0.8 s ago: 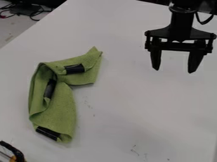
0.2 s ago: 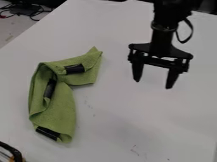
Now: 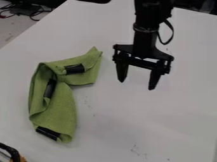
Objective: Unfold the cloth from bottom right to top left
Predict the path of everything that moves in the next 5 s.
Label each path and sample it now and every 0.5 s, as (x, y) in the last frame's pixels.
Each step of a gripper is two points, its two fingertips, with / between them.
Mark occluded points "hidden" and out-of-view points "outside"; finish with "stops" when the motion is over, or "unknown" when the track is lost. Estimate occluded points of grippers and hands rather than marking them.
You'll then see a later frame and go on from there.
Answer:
green cloth with black tape: (60, 92) (60, 92) (60, 93) (60, 93) (60, 94) (60, 95) (60, 94) (65, 88) (70, 82) (71, 79) (70, 78)
black robot gripper: (122, 82)/(151, 90) (94, 72)/(115, 84) (76, 68)/(92, 81) (72, 72)/(86, 83) (67, 76)/(81, 85) (70, 78)/(78, 83) (73, 76)/(76, 79) (71, 64)/(76, 65) (70, 51)/(75, 50) (65, 48)/(72, 47) (58, 52)/(66, 51)

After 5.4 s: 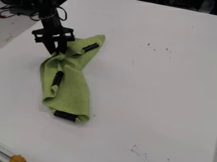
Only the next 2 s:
black robot gripper: (53, 54)/(62, 53) (48, 45)/(66, 45) (54, 43)/(77, 44) (74, 52)/(99, 53) (95, 61)/(121, 63)

